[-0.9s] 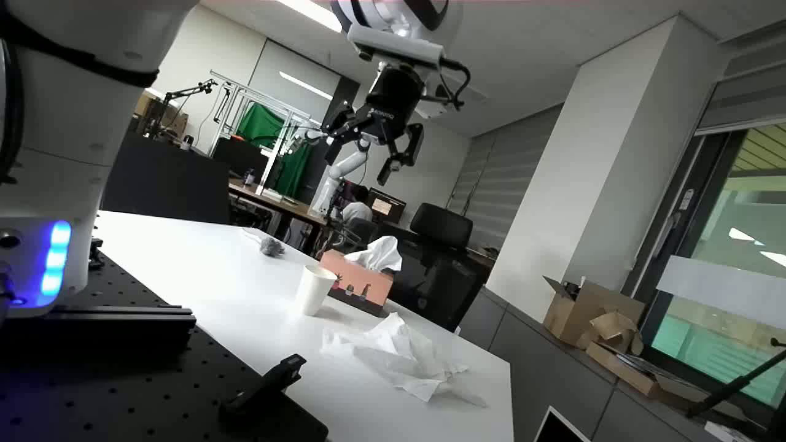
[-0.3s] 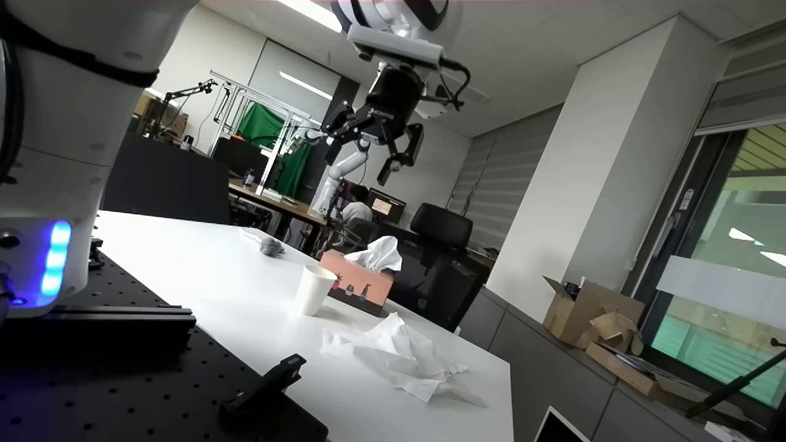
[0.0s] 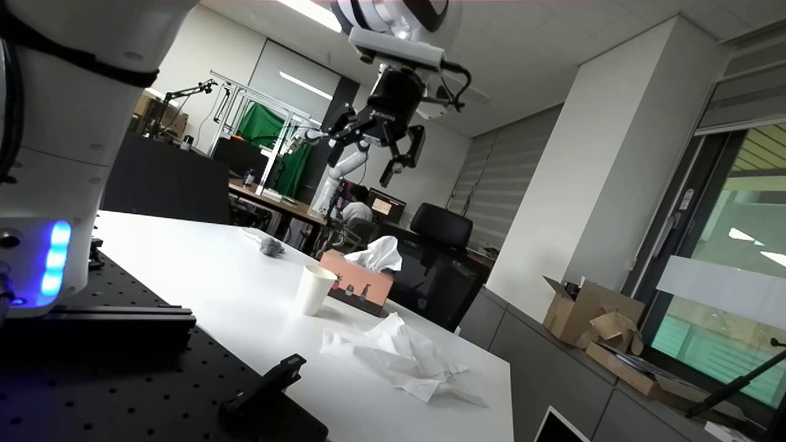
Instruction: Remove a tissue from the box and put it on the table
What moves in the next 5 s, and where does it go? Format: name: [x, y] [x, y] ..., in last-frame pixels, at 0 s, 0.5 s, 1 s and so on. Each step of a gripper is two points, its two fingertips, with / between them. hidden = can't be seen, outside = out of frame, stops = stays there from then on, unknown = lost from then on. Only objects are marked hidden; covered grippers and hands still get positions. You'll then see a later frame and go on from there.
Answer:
gripper: [382, 181]/[334, 164] [426, 211]/[384, 200] [439, 226]/[409, 214] [442, 227]/[412, 215] [442, 228]/[412, 216] [449, 250]/[422, 240] [443, 256]/[425, 246] [427, 249]/[419, 239] [411, 236]/[410, 228] [409, 235]/[410, 225] [402, 239]/[403, 230]

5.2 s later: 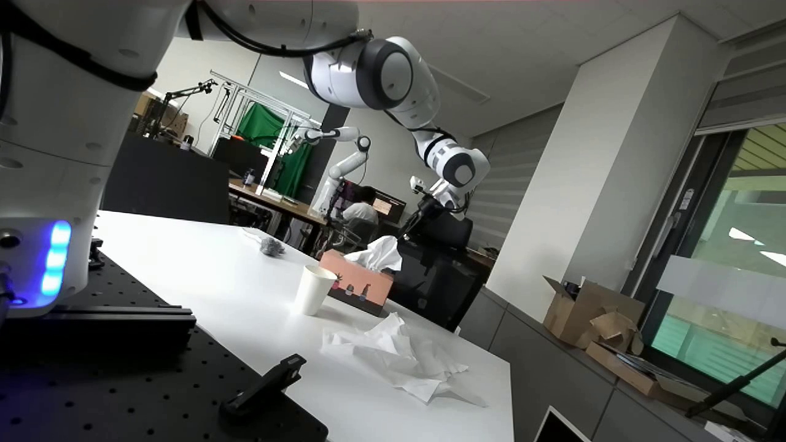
white tissue: [378, 257] [378, 257] [377, 257] [376, 257] [399, 244] [429, 227] [458, 211] [492, 259] [472, 296] [438, 338] [439, 355]
gripper: [400, 242]/[400, 234] [397, 254]/[398, 246] [395, 257]/[395, 254] [392, 254]/[392, 254] [395, 224]/[395, 223] [429, 185]/[429, 185] [492, 194]/[492, 194] [524, 219]/[524, 219] [499, 242]/[498, 242] [469, 277]/[468, 277] [471, 309]/[471, 310]

